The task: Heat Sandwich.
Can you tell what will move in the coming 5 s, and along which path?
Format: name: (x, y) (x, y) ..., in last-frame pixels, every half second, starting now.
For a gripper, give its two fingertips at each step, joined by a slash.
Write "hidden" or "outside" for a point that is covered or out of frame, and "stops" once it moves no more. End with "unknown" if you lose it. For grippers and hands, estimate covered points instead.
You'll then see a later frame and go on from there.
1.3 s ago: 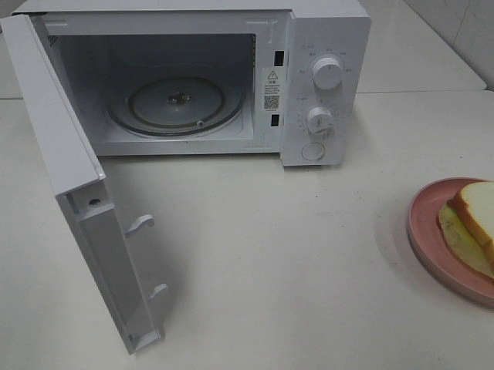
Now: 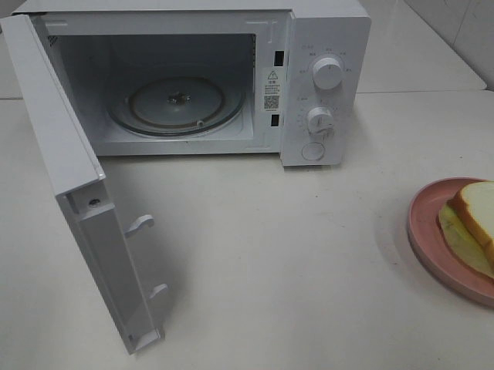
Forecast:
white microwave door: (77, 171) (77, 171) (77, 171) (77, 171) (77, 171) (77, 171) (78, 171) (106, 155) (154, 116) (155, 105) (157, 95)
black robot gripper: outside outside outside outside outside outside outside (77, 167)/(63, 122) (155, 147)/(129, 110) (198, 123)/(167, 92) (239, 105)/(204, 78)

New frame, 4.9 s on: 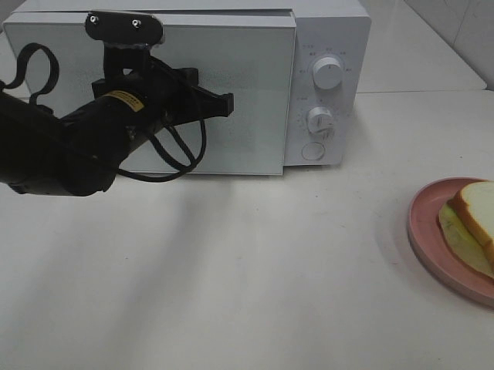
black robot gripper: (232, 104)/(197, 77) (263, 107)/(230, 81) (278, 106)/(244, 80) (272, 105)/(238, 79) (255, 120)/(226, 95) (227, 177)/(213, 147) (155, 245)/(148, 202) (32, 204)/(25, 180) outside outside outside

